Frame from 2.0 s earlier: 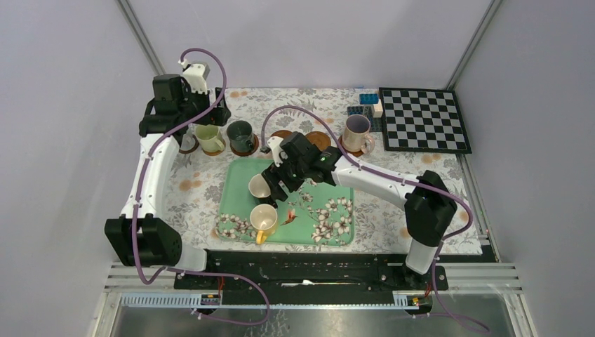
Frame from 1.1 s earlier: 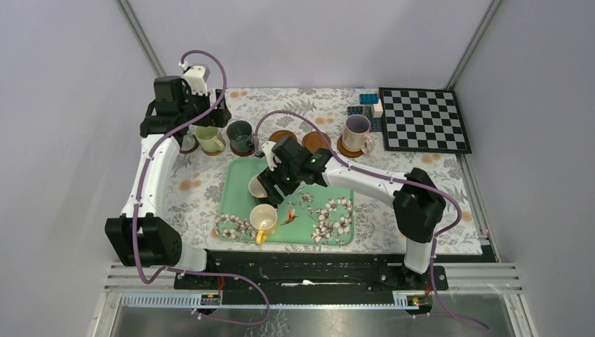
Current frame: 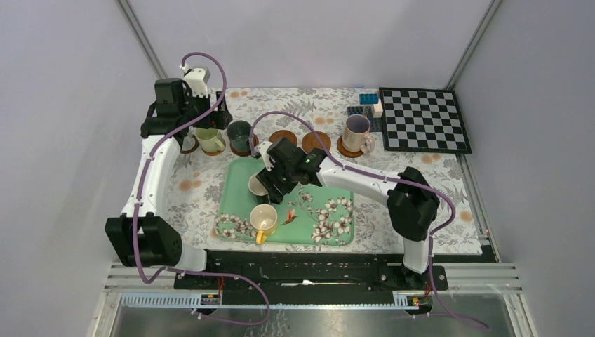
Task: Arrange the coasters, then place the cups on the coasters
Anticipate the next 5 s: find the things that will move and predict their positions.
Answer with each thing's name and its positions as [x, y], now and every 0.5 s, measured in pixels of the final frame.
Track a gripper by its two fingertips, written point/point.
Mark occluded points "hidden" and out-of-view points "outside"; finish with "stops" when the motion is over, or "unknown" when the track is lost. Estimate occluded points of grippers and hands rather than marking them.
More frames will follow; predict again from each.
black mug with cream interior: [260, 188] [260, 187] [259, 184] [264, 172] [278, 142] [280, 132] [284, 126] [284, 127] stops
robot's left gripper: [207, 114]/[231, 117] [203, 111]/[229, 114] [203, 111]/[228, 114] [201, 110]/[227, 113] [199, 109]/[226, 111] stops
robot's right gripper: [271, 197]/[282, 185] [273, 200]/[282, 187] [274, 197]/[280, 188] [278, 189]/[280, 186] [292, 148]/[294, 145] [290, 139]/[293, 137] [294, 140]/[296, 138] [292, 141]/[295, 139] [292, 144]/[295, 142] [290, 143]/[294, 140] [286, 145]/[294, 139]

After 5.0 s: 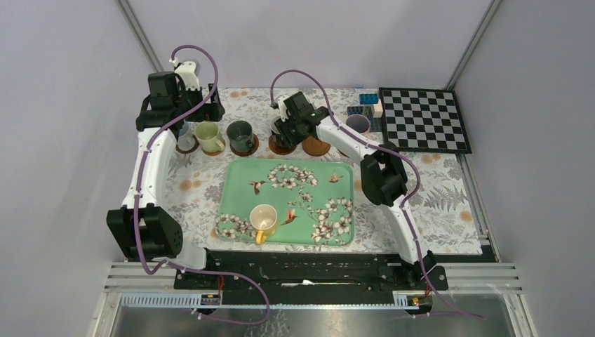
robot's left gripper: [196, 109]/[223, 110] [197, 109]/[224, 110] [197, 109]/[224, 110] [197, 109]/[224, 110] [199, 109]/[226, 110] [223, 143]/[239, 161] [265, 196]/[255, 226] [276, 222]/[252, 244] [279, 224]/[254, 240] [288, 217]/[265, 236] [294, 209]/[276, 232]
robot's right gripper: [286, 145]/[293, 140] [282, 151]/[293, 144] [287, 147]/[297, 140] [290, 144]/[300, 137] [285, 146]/[300, 134] [293, 167]/[306, 150] [311, 191]/[325, 178] [321, 176]/[336, 166] stops

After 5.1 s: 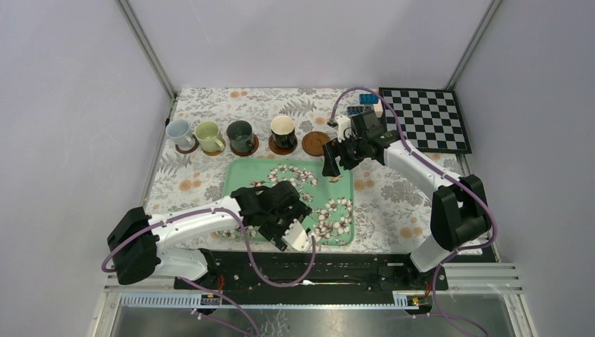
yellow mug: hidden hidden [269, 214] [269, 214] [269, 214] [268, 212] [277, 199] [303, 172] [321, 146] [317, 130] [317, 132]
robot's left gripper: [295, 206]/[279, 230] [302, 201]/[289, 228] [285, 175]/[286, 203] [232, 129]/[257, 137] [211, 128]/[238, 126] [210, 128]/[236, 125] [209, 127]/[236, 125] [211, 127]/[237, 125] [210, 122]/[236, 120] stops
robot's right gripper: [323, 173]/[339, 164] [325, 173]/[340, 163] [321, 187]/[334, 177] [297, 226]/[306, 207] [283, 232]/[292, 214] [282, 223]/[287, 215] [286, 216]/[288, 213] [314, 187]/[316, 185] [329, 148]/[332, 146] [323, 141]/[326, 139] [322, 143]/[325, 141]

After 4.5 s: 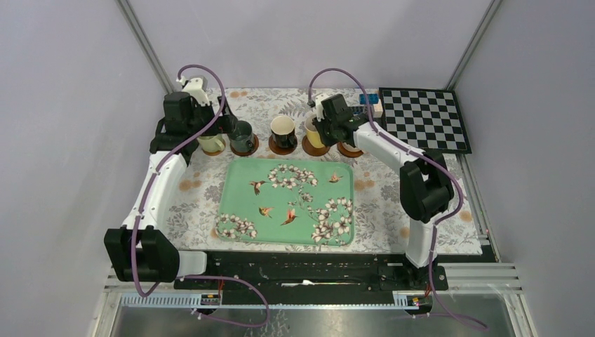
green floral tray: [286, 202] [286, 202] [286, 202] [286, 202] [286, 202] [286, 202] [286, 202] [286, 202] [284, 202] [277, 201] [272, 202]
robot's left gripper: [210, 121]/[236, 119] [210, 120]/[236, 118] [210, 119]/[236, 117] [210, 119]/[237, 117] [211, 119]/[237, 117] [211, 119]/[237, 118] [216, 126]/[241, 129] [213, 162]/[234, 172] [211, 190]/[225, 201] [207, 193]/[218, 200] [199, 202]/[204, 205]
robot's right gripper: [323, 141]/[326, 139] [321, 142]/[324, 141] [323, 144]/[326, 143] [323, 144]/[326, 142] [322, 144]/[326, 142] [316, 143]/[330, 136] [315, 137]/[335, 123] [332, 193]/[341, 176] [344, 204]/[352, 189] [349, 204]/[359, 191] [347, 200]/[357, 187]

